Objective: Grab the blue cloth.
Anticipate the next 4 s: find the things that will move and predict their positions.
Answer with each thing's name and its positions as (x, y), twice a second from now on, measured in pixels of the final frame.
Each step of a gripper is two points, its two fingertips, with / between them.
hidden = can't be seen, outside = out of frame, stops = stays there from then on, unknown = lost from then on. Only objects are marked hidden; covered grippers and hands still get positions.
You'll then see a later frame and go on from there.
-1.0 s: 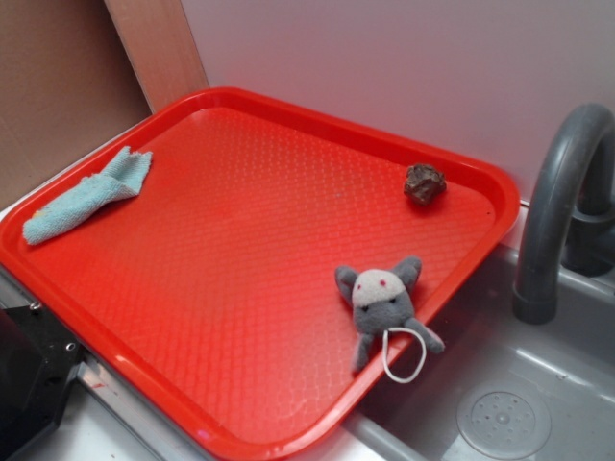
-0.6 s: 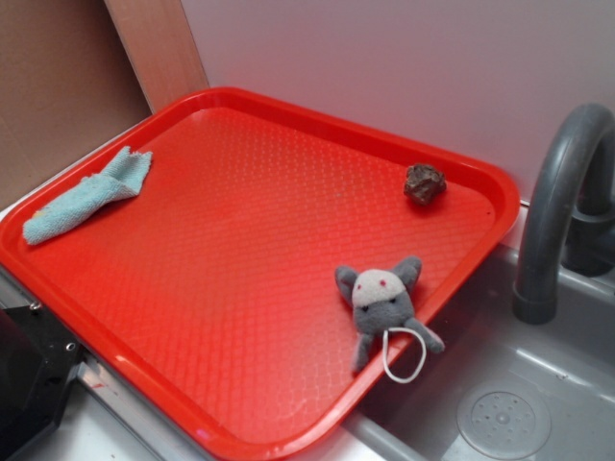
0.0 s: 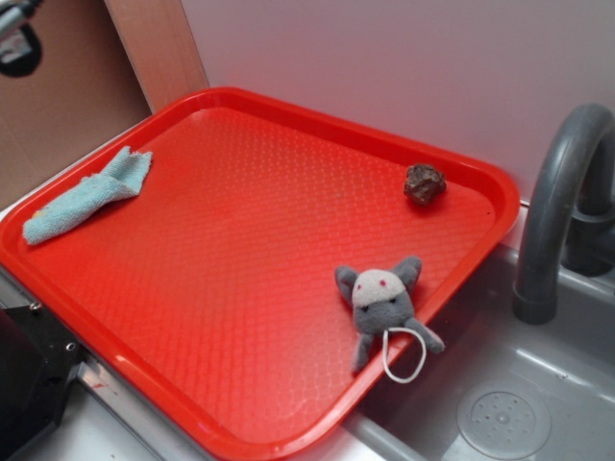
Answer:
light blue cloth: (88, 197) (88, 197) (88, 197) (88, 197) (88, 197) (88, 197) (88, 197) (90, 189) (95, 139)
robot's right gripper: outside/(28, 56) (46, 72)/(87, 106) (58, 120)/(101, 150) (56, 137)/(102, 164) (66, 159)/(111, 187) (82, 161)/(126, 187) (91, 168)/(128, 185) (97, 171)/(114, 179) (105, 108)/(118, 113)

